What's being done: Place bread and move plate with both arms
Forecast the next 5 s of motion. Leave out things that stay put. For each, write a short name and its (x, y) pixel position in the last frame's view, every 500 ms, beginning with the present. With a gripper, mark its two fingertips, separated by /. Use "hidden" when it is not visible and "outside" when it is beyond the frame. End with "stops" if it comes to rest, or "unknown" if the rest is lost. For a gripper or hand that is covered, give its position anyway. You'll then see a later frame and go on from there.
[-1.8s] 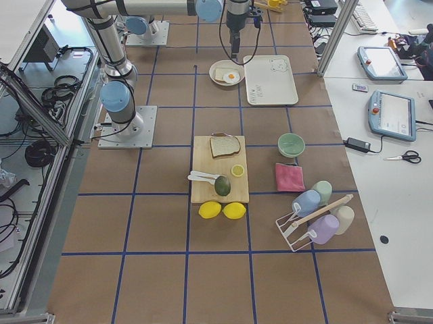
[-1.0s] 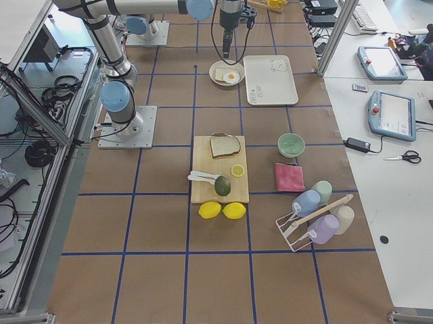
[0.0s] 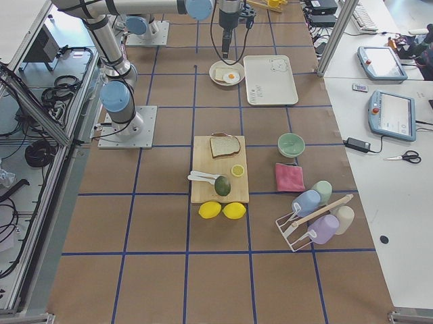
robot's right gripper: (228, 45)/(225, 58) (227, 47)/(225, 59) (228, 46)/(225, 59) (229, 49)/(226, 61) (231, 66)/(227, 78) (229, 91)/(222, 103) (235, 111)/(230, 122) (232, 127)/(229, 133) (233, 133)/(230, 138) (235, 135)/(232, 140) (235, 136)/(232, 141)

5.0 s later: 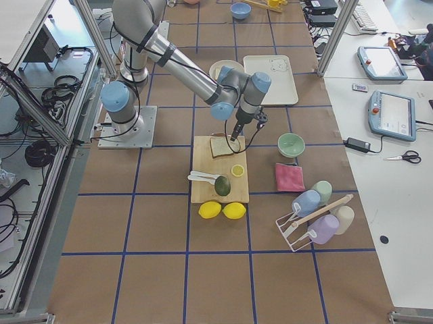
plain bread slice: (225, 146) (224, 148) (223, 149) (224, 143) (225, 135) (227, 121) (230, 94) (231, 73) (229, 69) stops
robot's right gripper: (235, 136)/(232, 141) (234, 137)/(231, 142) (232, 141)/(230, 144) (229, 140)/(228, 140) (229, 132)/(228, 132) (236, 113)/(236, 114) (241, 80)/(241, 81) (241, 63)/(240, 63) (238, 60)/(237, 60) (236, 61)/(235, 61) (235, 63)/(234, 64)

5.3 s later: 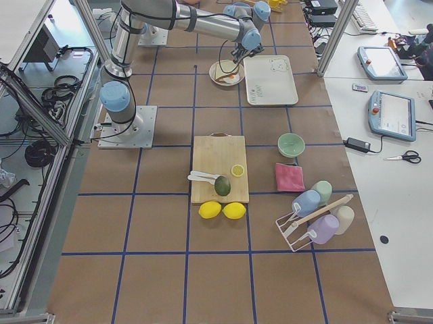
robot's left gripper: outside outside outside outside outside/(235, 6) (231, 22)/(233, 31) (226, 41)/(228, 48) (225, 50)/(228, 57) (226, 55)/(229, 62) (226, 59)/(229, 65) (226, 65)/(227, 65)
robot's right gripper: (235, 62)/(235, 62) (236, 61)/(236, 62) (240, 59)/(233, 64) (246, 53)/(237, 63) (246, 48)/(244, 63) (243, 47)/(242, 61) (241, 42)/(241, 56) (239, 44)/(239, 58) (234, 47)/(232, 61) stops

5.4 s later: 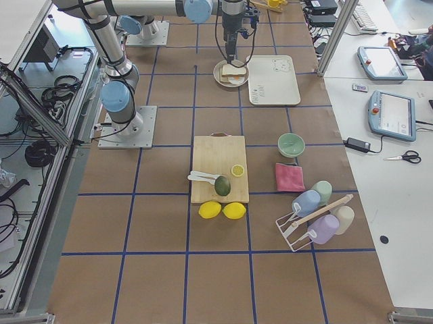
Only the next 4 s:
plain bread slice: (234, 70) (241, 64) (248, 58) (261, 63) (274, 69) (279, 71) stops
round cream plate: (231, 74) (238, 67) (245, 61) (258, 66) (271, 72) (277, 75) stops
bread slice with fried egg: (231, 76) (238, 69) (246, 63) (258, 68) (271, 74) (277, 77) stops
robot's left gripper: (230, 63)/(230, 63) (235, 55)/(236, 55) (244, 49)/(245, 49) (263, 54)/(264, 54) (272, 63)/(272, 63) (272, 66)/(272, 66) (272, 49)/(275, 52) (256, 6)/(258, 13) outside

